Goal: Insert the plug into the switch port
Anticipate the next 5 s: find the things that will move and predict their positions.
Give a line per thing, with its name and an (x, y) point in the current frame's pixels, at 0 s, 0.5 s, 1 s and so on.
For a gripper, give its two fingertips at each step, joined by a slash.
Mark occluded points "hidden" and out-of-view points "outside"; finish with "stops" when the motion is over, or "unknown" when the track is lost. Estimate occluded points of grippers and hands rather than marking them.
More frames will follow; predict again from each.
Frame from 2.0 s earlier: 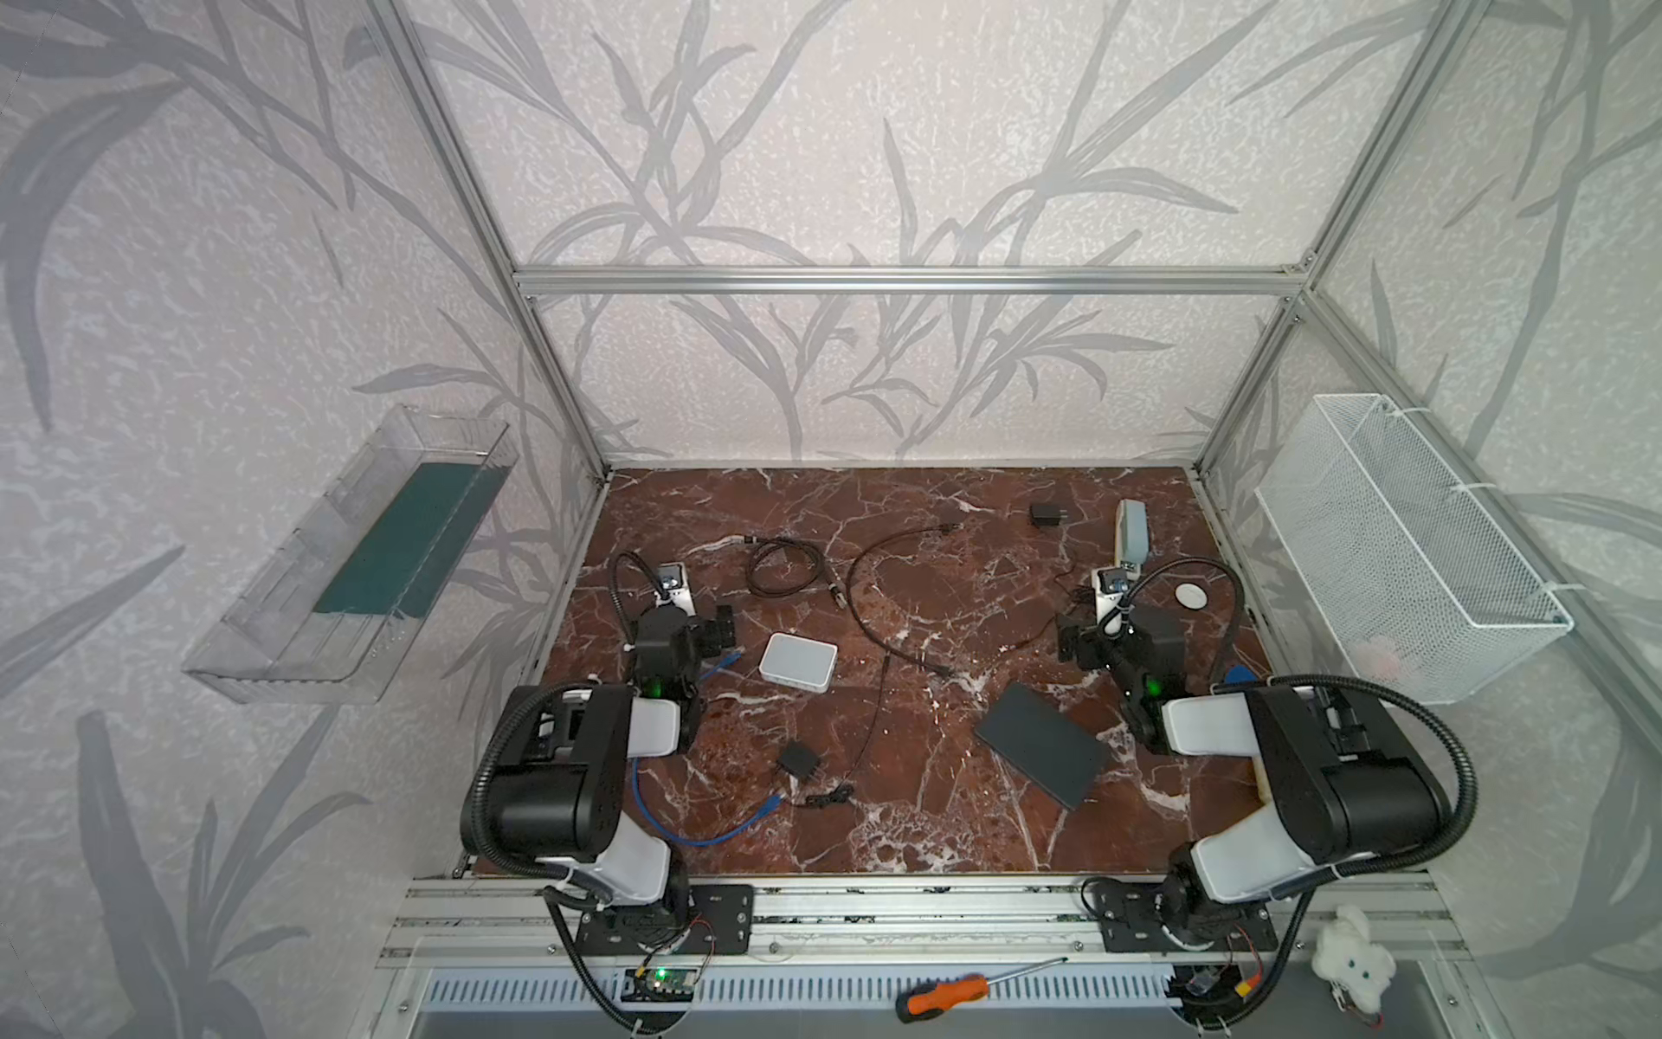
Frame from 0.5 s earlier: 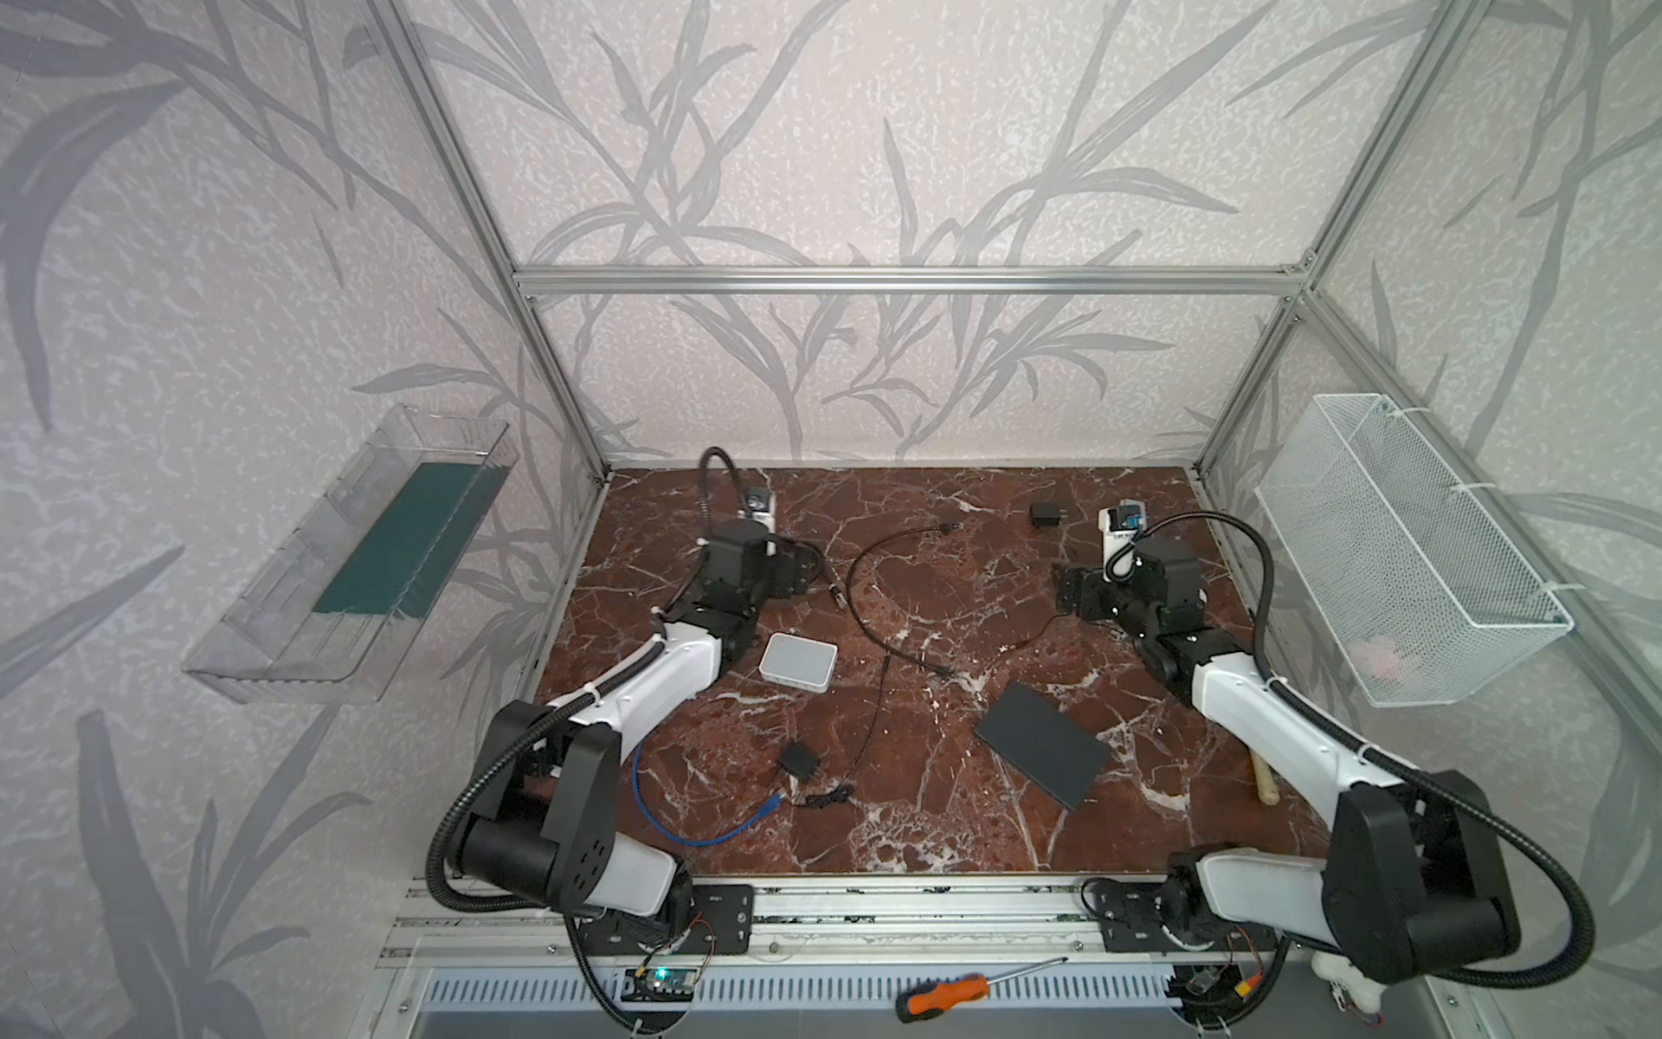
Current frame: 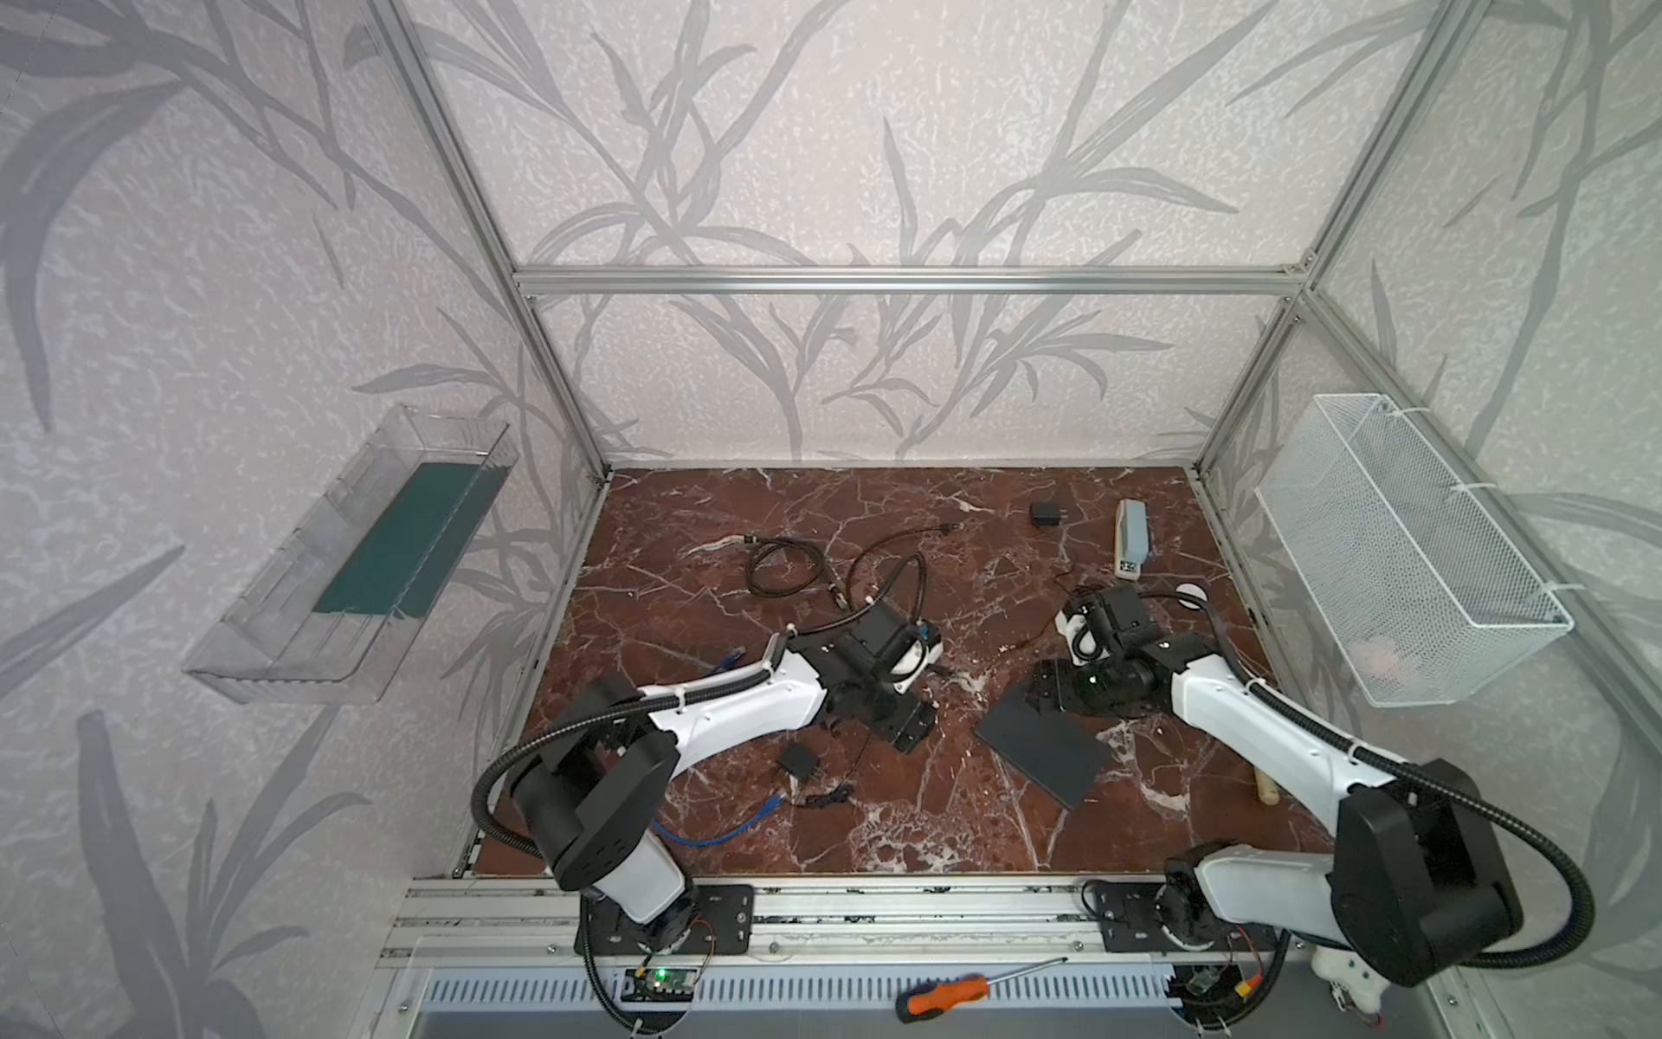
dark gray network switch: (1044, 743) (1046, 745) (1050, 743) (1014, 732) (1000, 727) stops
left gripper: (906, 748)/(932, 720) (984, 800)/(1010, 769) (1018, 774)/(1038, 743) (966, 707)/(981, 680) (938, 676)/(951, 650) (931, 690)/(944, 664) (936, 696)/(949, 670) (936, 701)/(950, 674) (969, 740)/(987, 709) (982, 764)/(997, 732) (987, 751)/(1000, 720)
right gripper: (1034, 675)/(1041, 709) (1059, 693)/(1078, 724) (1061, 703)/(1085, 730) (1015, 657)/(1041, 680) (1016, 617)/(1040, 631) (1021, 643)/(1047, 650) (1022, 646)/(1049, 654) (1021, 648)/(1049, 657) (1034, 665)/(1060, 683) (1044, 688)/(1065, 707) (1028, 699)/(1047, 717)

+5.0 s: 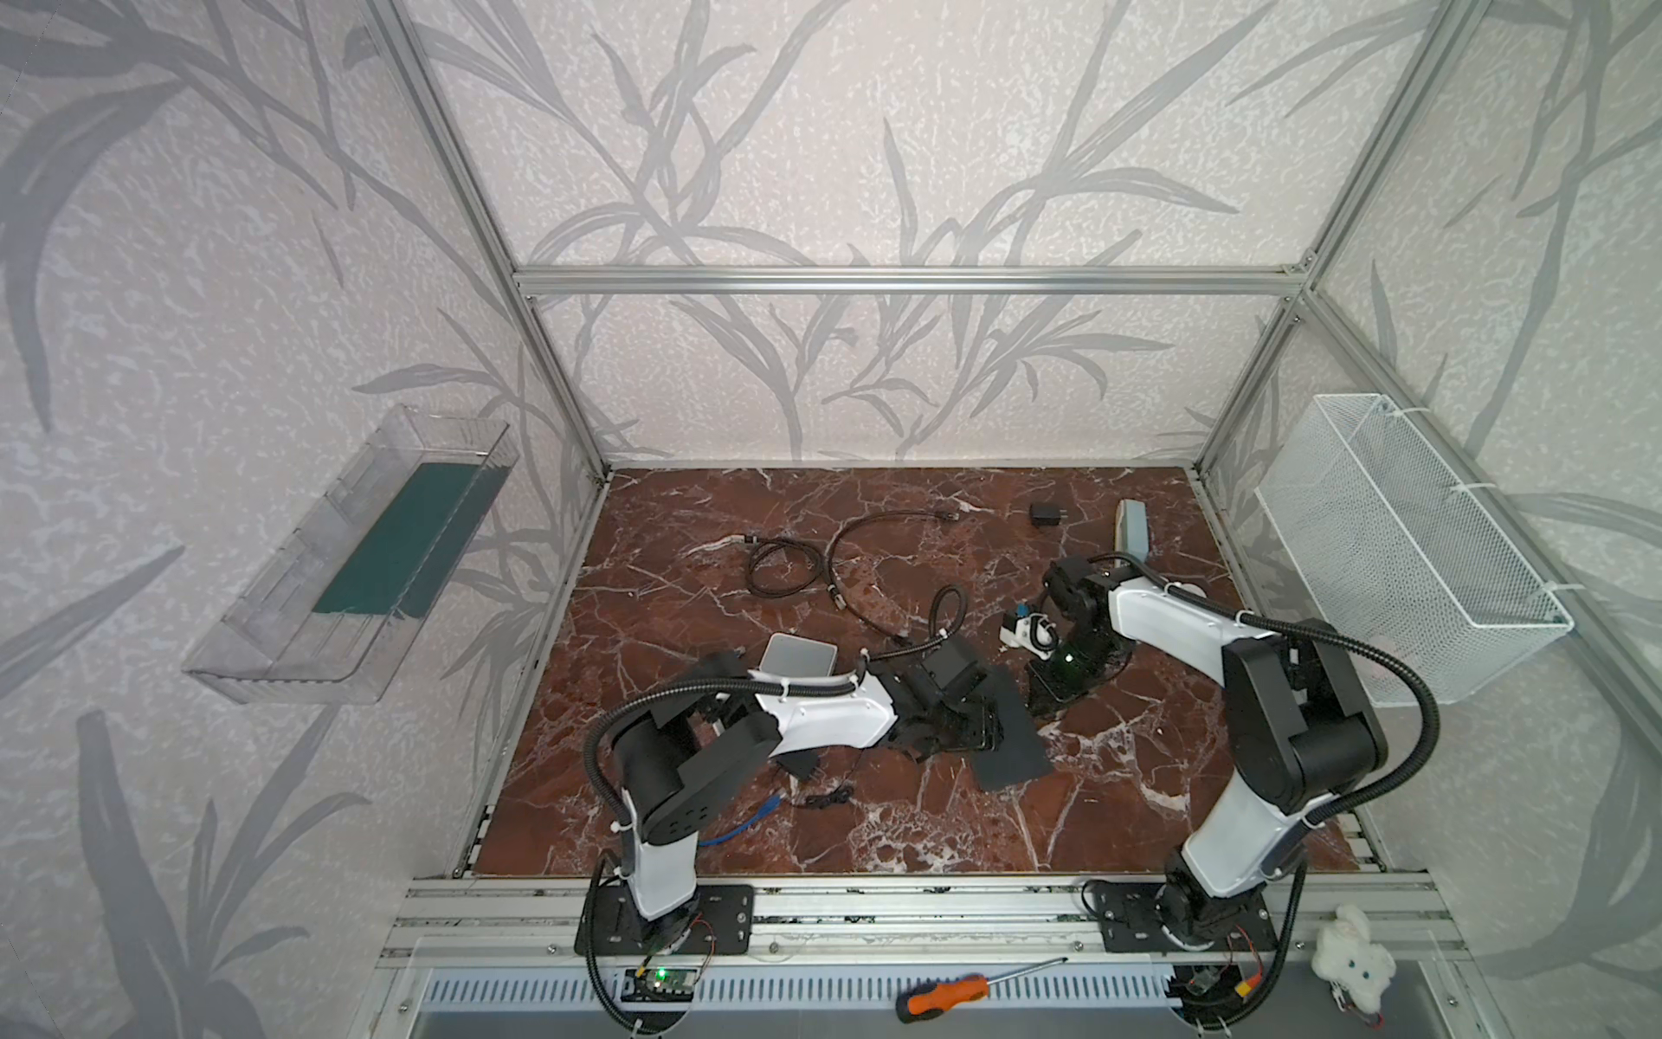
dark gray network switch: (1000, 727) (965, 694) stops
left gripper: (987, 751)/(1000, 720) (951, 688)/(967, 660) (946, 670)/(962, 644) (949, 673)/(965, 647) (952, 663)/(971, 640) stops
right gripper: (1028, 699)/(1047, 717) (1015, 687)/(1033, 704) (1017, 675)/(1040, 694) (1015, 670)/(1041, 691) (1012, 668)/(1041, 691) (1008, 668)/(1039, 691) (1008, 668)/(1039, 689) (1005, 668)/(1034, 688) (1033, 661)/(1064, 684) (1026, 678)/(1059, 698) (1021, 676)/(1055, 695)

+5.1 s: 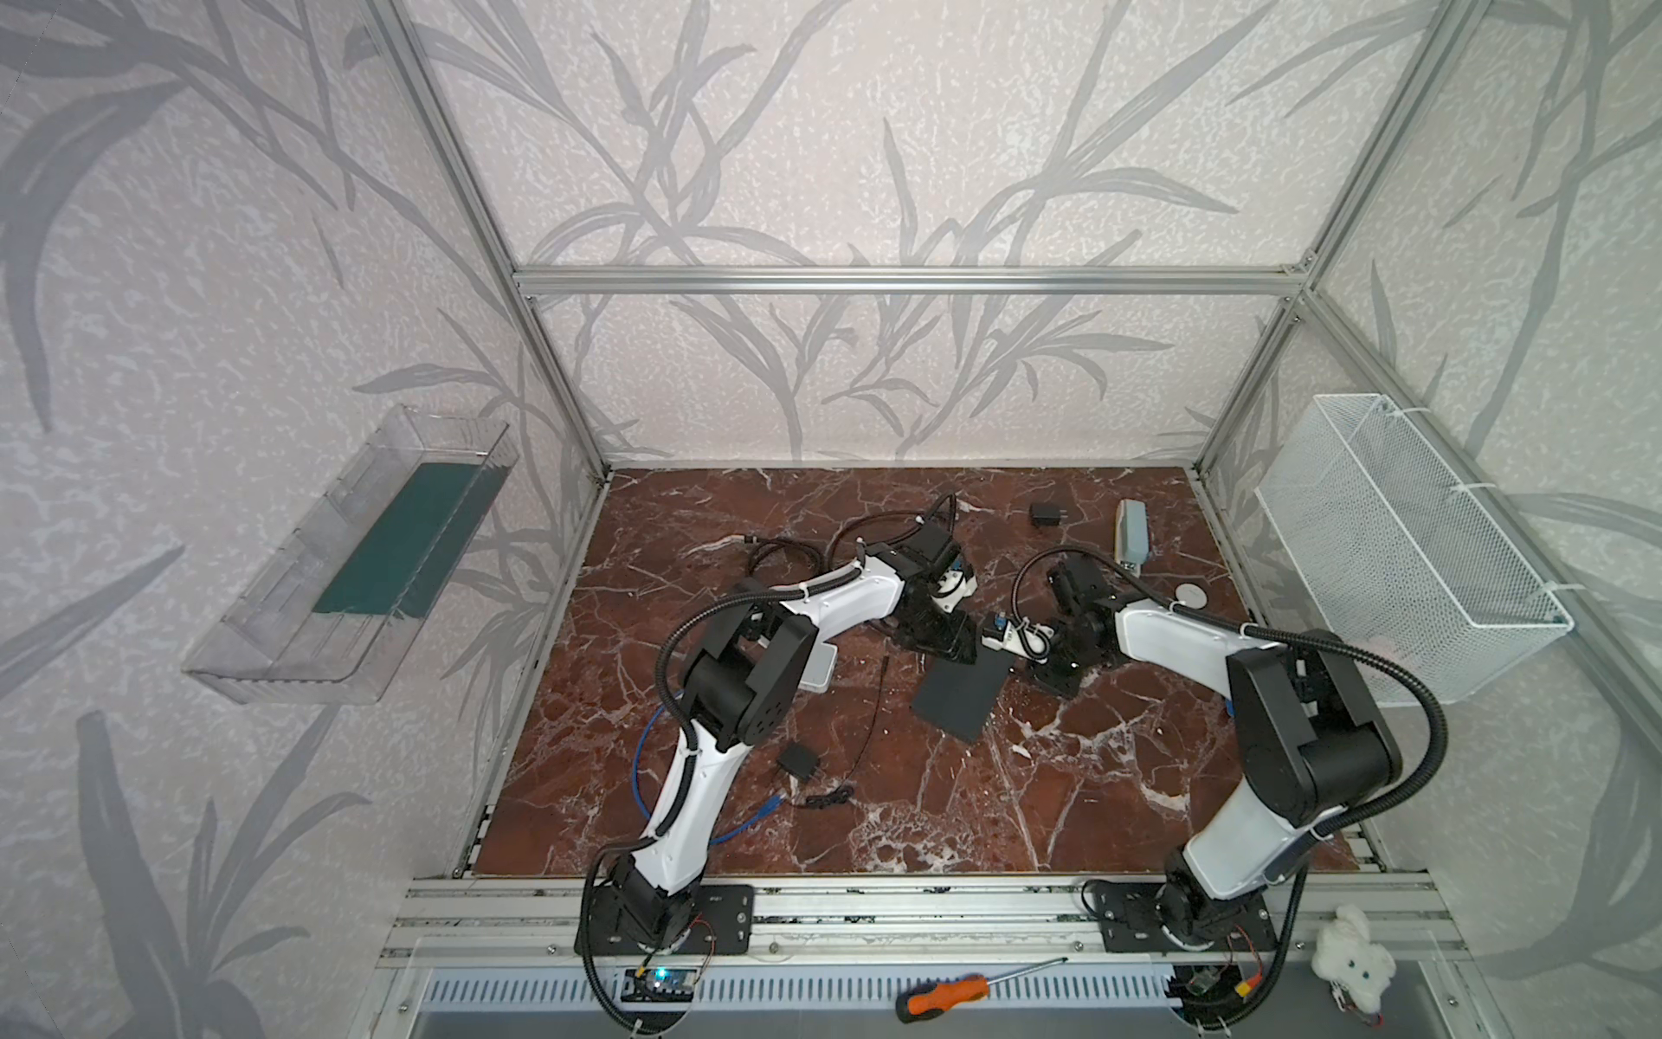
dark gray network switch: (963, 686) (971, 686) (969, 688) (963, 686) (962, 684) (963, 681) (970, 681) (1012, 686) stops
left gripper: (958, 662)/(976, 647) (957, 666)/(976, 650) (954, 669)/(972, 652) (951, 670)/(969, 652) (950, 669)/(969, 651) (947, 670)/(967, 651) (942, 698)/(960, 670) (973, 698)/(993, 673) (870, 630)/(897, 611) (881, 645)/(901, 634) (899, 653)/(913, 646)
right gripper: (1021, 675)/(1054, 694) (1023, 675)/(1056, 693) (1021, 673)/(1055, 691) (1019, 673)/(1052, 691) (1021, 662)/(1054, 682) (1028, 643)/(1058, 667) (1025, 662)/(1040, 691) (1047, 657)/(1064, 685) (1017, 642)/(1038, 666) (1021, 653)/(1042, 678) (1022, 656)/(1043, 681)

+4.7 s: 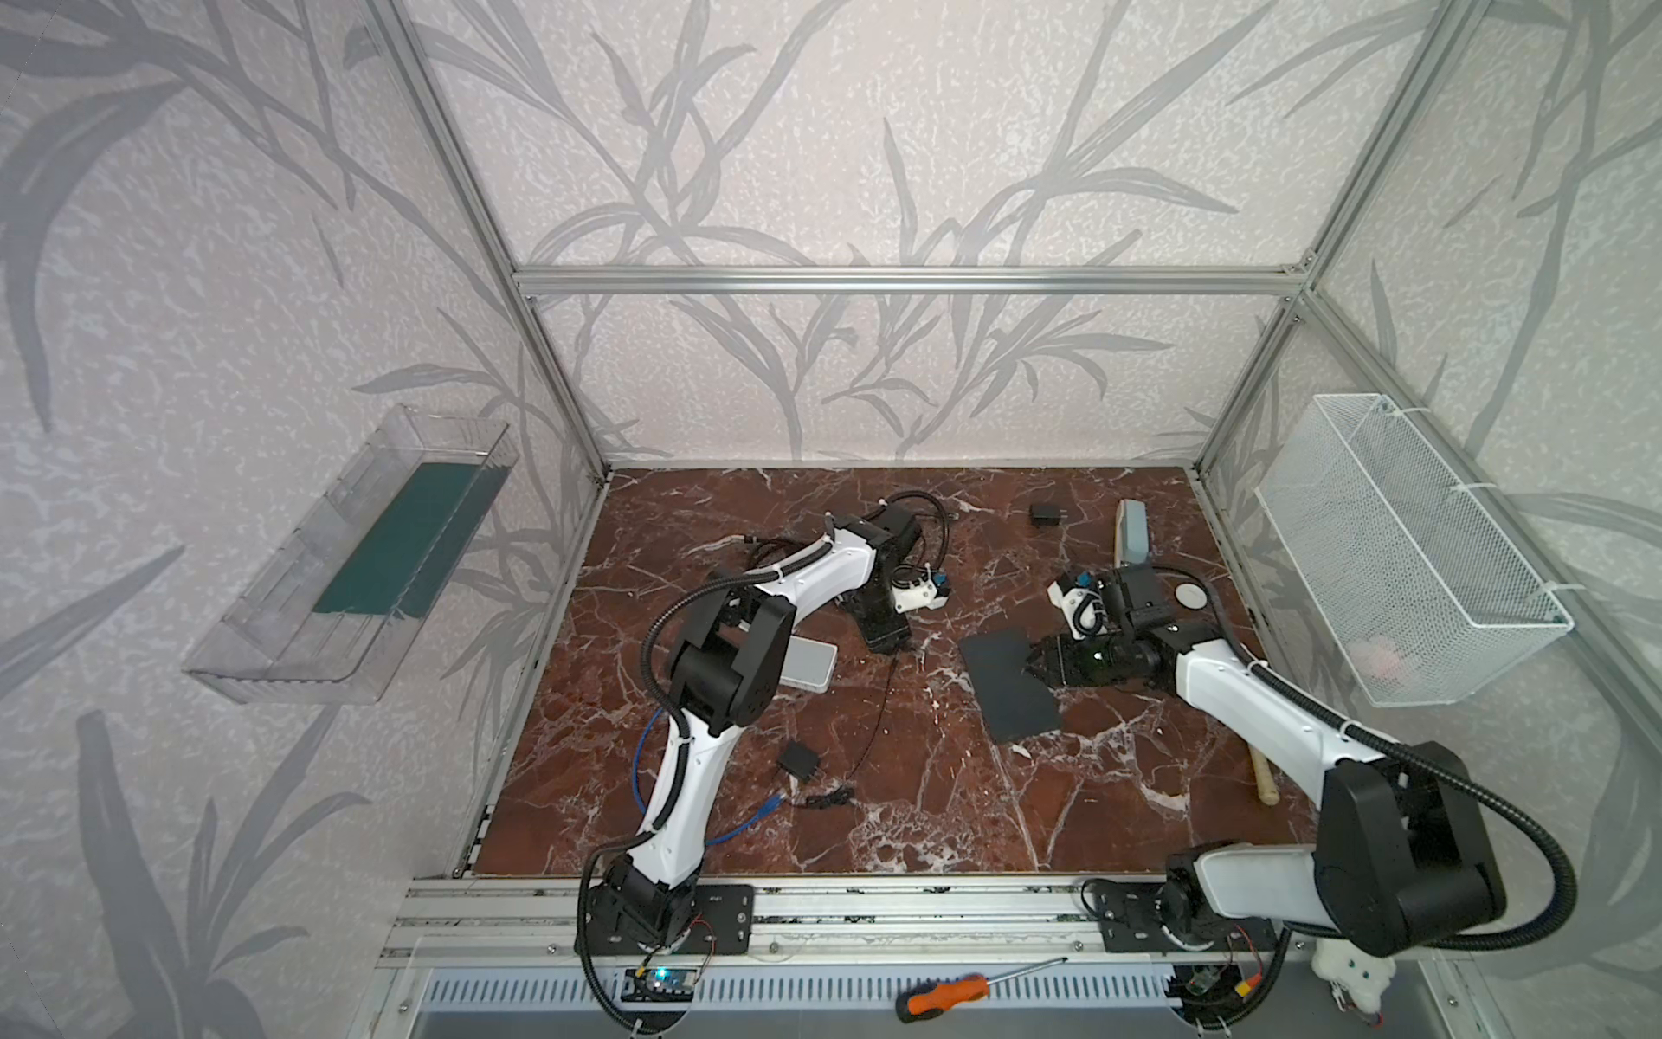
curved black Ethernet cable: (865, 577) (848, 593) (841, 600) (841, 600) (841, 600) (841, 600) (844, 602) (847, 603) (849, 603) (850, 608) (854, 623)
left gripper: (888, 652)/(904, 644) (909, 654)/(920, 648) (923, 650)/(933, 645) (927, 642)/(938, 637) (929, 639)/(939, 634) (930, 639)/(940, 634) (931, 648)/(942, 641) (932, 655)/(943, 647) (933, 659)/(943, 651) (933, 668)/(943, 660) (927, 683)/(938, 675)
right gripper: (1026, 660)/(1047, 686) (1018, 652)/(1039, 676) (990, 646)/(1010, 668) (961, 636)/(980, 654) (953, 626)/(969, 640) (953, 623)/(969, 636) (961, 620)/(979, 636) (968, 618)/(989, 636) (976, 619)/(997, 637) (987, 623)/(1009, 642) (1005, 630)/(1031, 650)

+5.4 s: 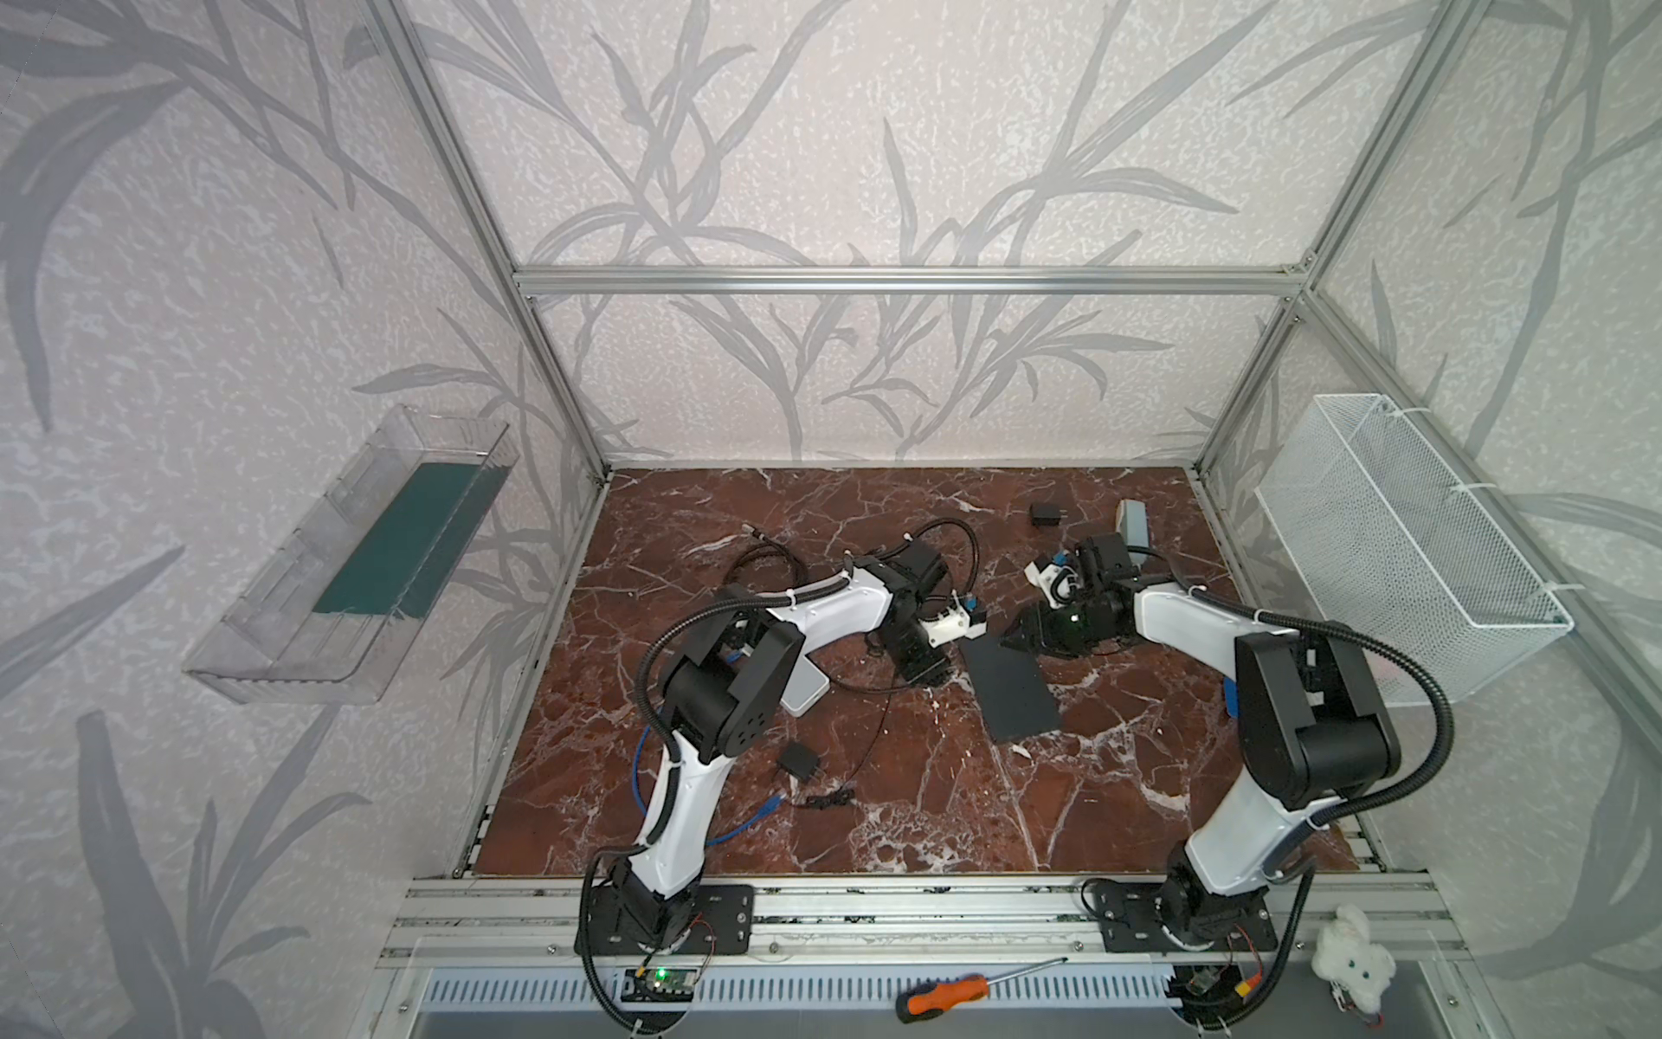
left gripper: (927, 683)/(938, 675) (935, 679)/(946, 673) (940, 686)/(950, 678) (941, 684)/(951, 676) (943, 688)/(953, 680) (942, 685)/(952, 677) (940, 677)/(952, 669) (936, 650)/(957, 639) (871, 656)/(894, 636) (863, 664)/(884, 644) (859, 622)/(881, 608)

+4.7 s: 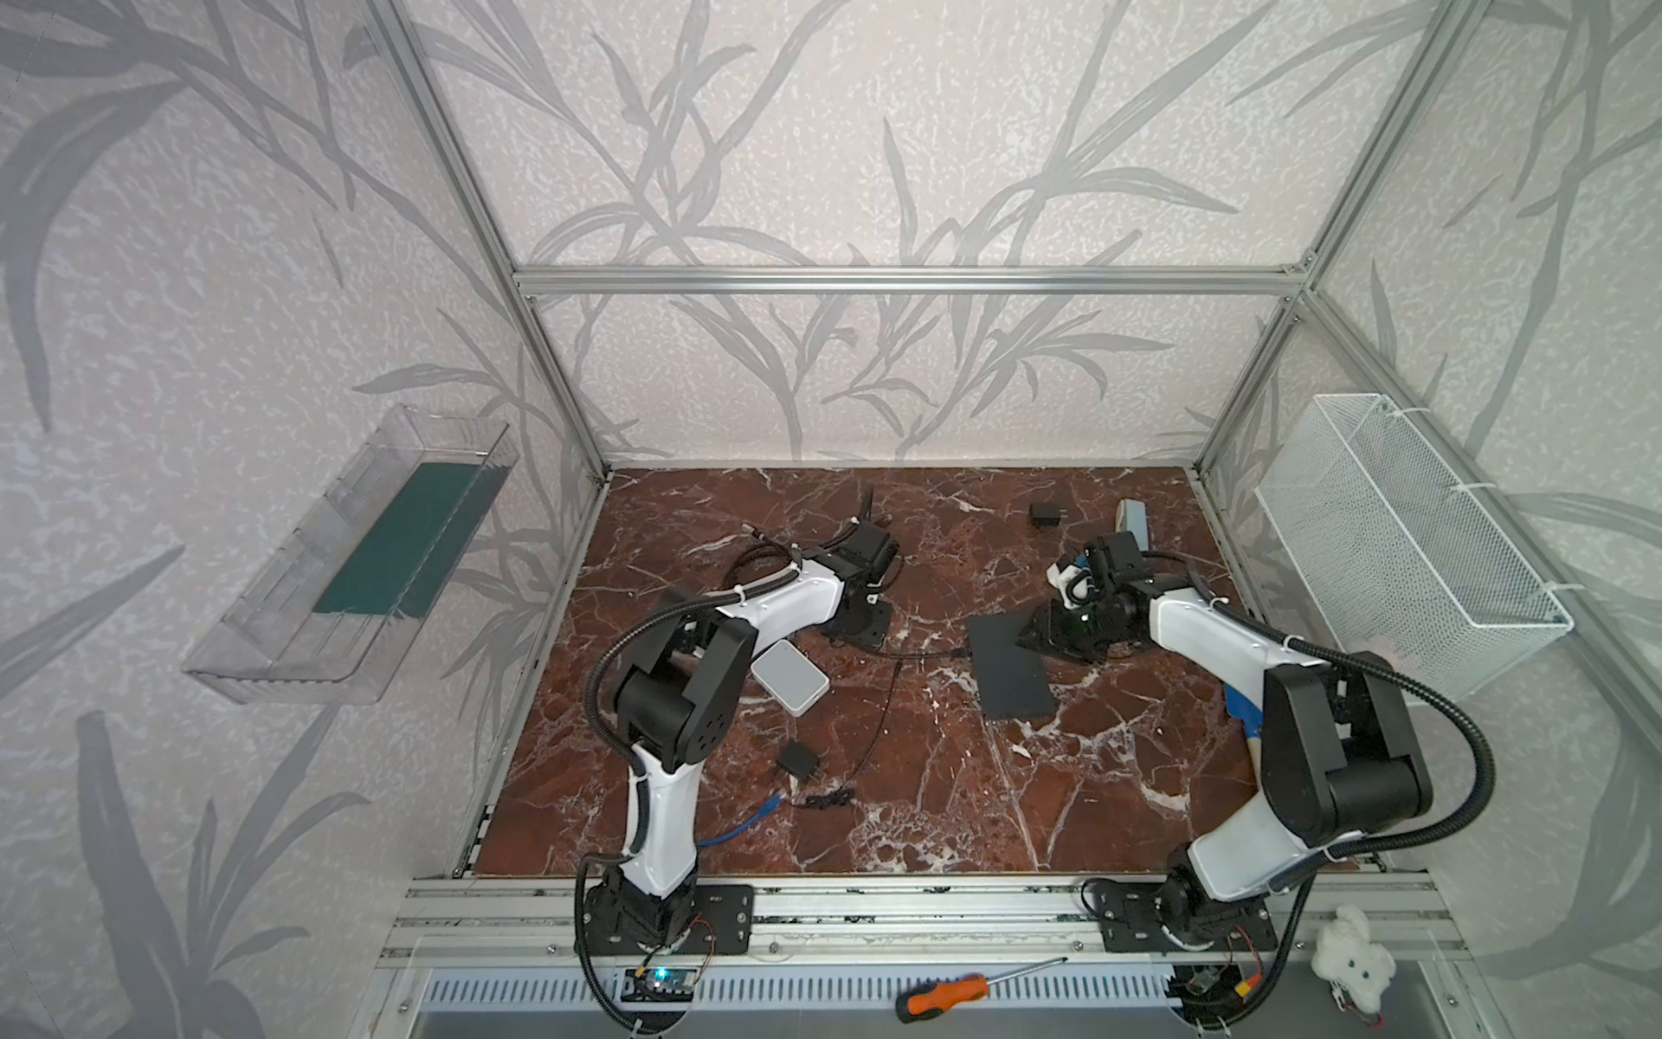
left gripper: (865, 652)/(886, 636) (855, 601)/(878, 590) (802, 620)/(829, 610) (791, 626)/(819, 615) (798, 609)/(827, 598) (808, 595)/(836, 579) (818, 605)/(844, 587) stops
right gripper: (1018, 636)/(1047, 657) (1020, 634)/(1048, 655) (1021, 634)/(1049, 655) (1019, 630)/(1047, 651) (955, 630)/(980, 653) (870, 634)/(896, 662) (849, 618)/(875, 649) stops

